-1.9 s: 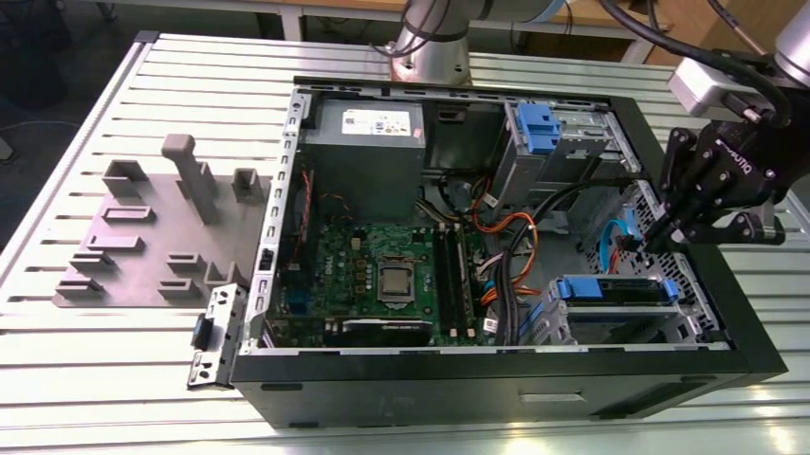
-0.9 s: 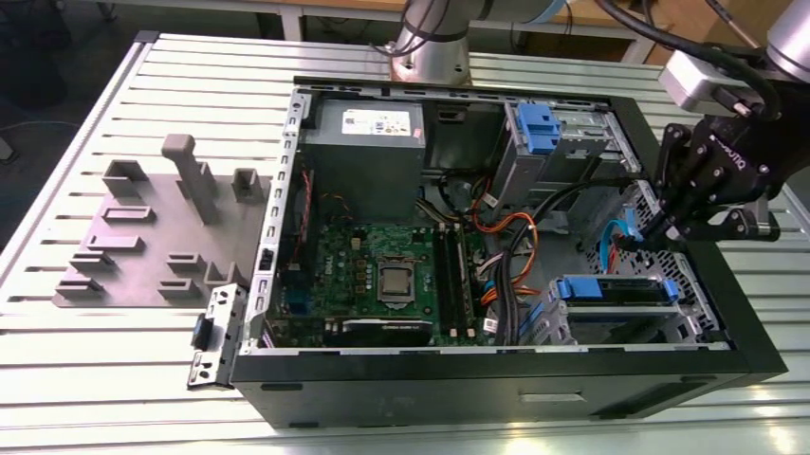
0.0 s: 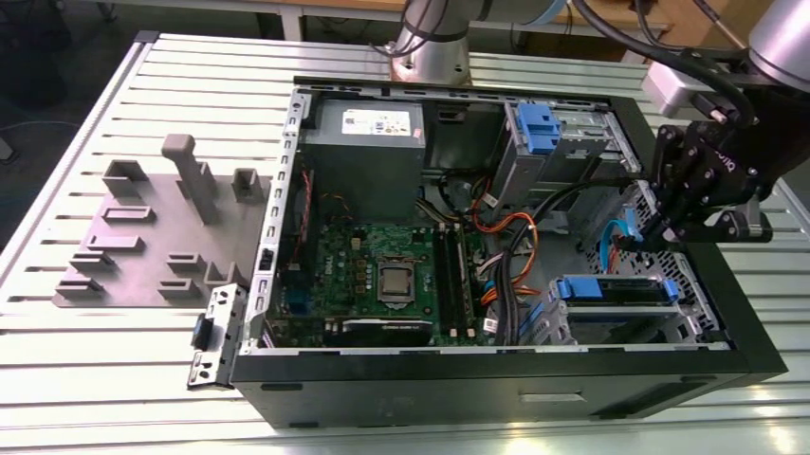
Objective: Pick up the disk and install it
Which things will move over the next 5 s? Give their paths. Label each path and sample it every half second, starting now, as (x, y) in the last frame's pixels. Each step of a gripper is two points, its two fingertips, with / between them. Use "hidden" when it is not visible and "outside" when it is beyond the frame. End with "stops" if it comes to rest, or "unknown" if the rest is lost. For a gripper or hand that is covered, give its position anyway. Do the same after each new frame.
gripper: (652, 242)/(654, 247) (653, 247)/(655, 253) (652, 253)/(655, 259) (651, 256)/(654, 262) (650, 258)/(653, 264) (649, 263)/(652, 269) (644, 267)/(647, 273) stops

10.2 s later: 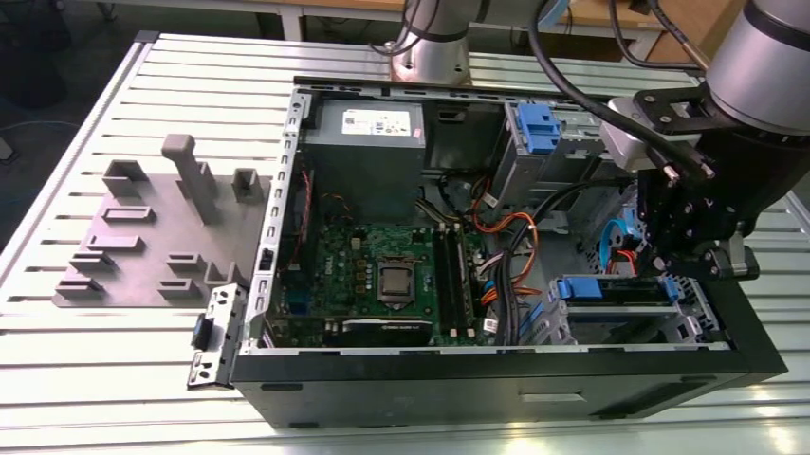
gripper: (648, 271)/(649, 272) (648, 271)/(649, 271) (648, 271)/(649, 271) (644, 271)/(644, 271) (638, 271)/(638, 272) (638, 270)/(638, 271) (643, 262)/(643, 262) (642, 258)/(642, 258) (637, 254)/(637, 255) (635, 248)/(635, 249) (635, 242)/(635, 243)

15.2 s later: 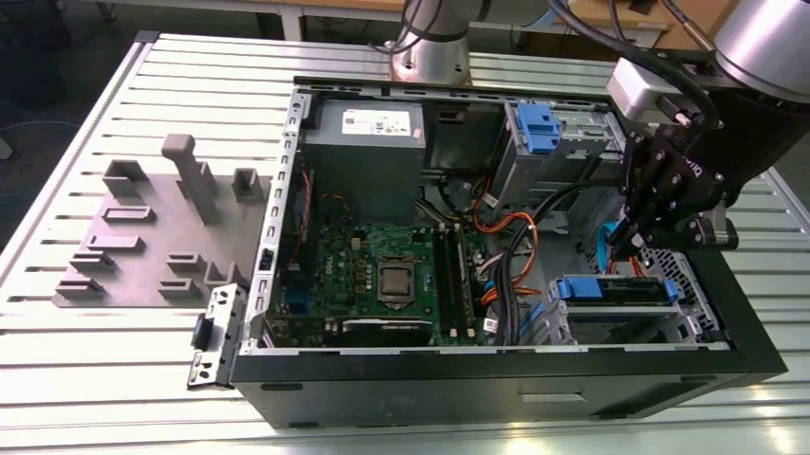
gripper: (621, 247)/(623, 252) (621, 250)/(623, 255) (620, 253)/(623, 258) (621, 259)/(623, 264) (623, 266)/(625, 271) (624, 271)/(627, 276) stops

